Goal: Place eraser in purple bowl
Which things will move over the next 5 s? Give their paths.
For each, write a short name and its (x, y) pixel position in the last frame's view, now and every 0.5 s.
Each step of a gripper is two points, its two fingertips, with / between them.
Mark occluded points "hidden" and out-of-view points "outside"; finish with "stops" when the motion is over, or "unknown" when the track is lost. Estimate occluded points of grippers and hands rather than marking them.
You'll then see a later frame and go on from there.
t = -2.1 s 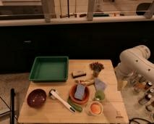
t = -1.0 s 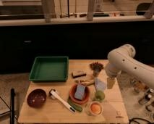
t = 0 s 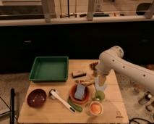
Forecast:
robot's right gripper: (101, 85)/(96, 69) (97, 85)/(93, 69) (94, 84)/(89, 70) (93, 84)/(87, 70) (91, 84)/(85, 70) (90, 83)/(83, 70) (88, 83)/(81, 71) (87, 82)/(79, 71) (86, 82)/(78, 71) (86, 82)/(78, 71) (85, 81)/(77, 70)

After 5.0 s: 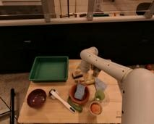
beige and black eraser: (79, 74) (79, 74) (79, 74) (79, 74) (79, 74) (79, 74) (79, 74) (77, 75) (75, 75) (73, 76) (71, 76)
robot's right gripper: (85, 81)/(77, 70) (84, 80)/(77, 69) (83, 79)/(77, 68) (83, 79)/(77, 68) (80, 77)/(78, 72) (79, 75)/(79, 74) (79, 73)/(79, 72) (79, 73)/(79, 72) (80, 72)/(78, 69) (79, 73)/(77, 69) (78, 72)/(76, 69)

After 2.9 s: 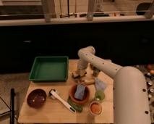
beige and black eraser: (79, 74) (77, 75) (75, 75) (73, 75) (71, 76) (69, 76) (67, 77) (65, 77) (63, 77) (61, 78) (59, 78)
robot's right gripper: (79, 73)/(79, 73) (79, 73)/(79, 72) (80, 72)/(78, 69) (80, 73)/(77, 69) (78, 72)/(76, 69) (76, 72)/(75, 70) (74, 73)/(72, 70) (71, 72)/(71, 71) (68, 73)/(67, 72) (64, 75)/(64, 74) (60, 77)/(59, 76)

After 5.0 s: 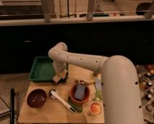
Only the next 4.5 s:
beige and black eraser: (59, 78) (57, 79) (55, 80) (53, 82) (50, 83) (48, 84) (46, 85) (44, 86) (41, 87) (39, 89)
robot's right gripper: (60, 77)/(59, 76) (55, 79)/(54, 78) (51, 80)/(50, 80) (45, 82)/(44, 81) (43, 83)/(42, 83) (42, 84)/(41, 83) (42, 84)/(41, 84) (42, 85)/(41, 84) (41, 86)/(40, 85) (39, 88)/(38, 88)

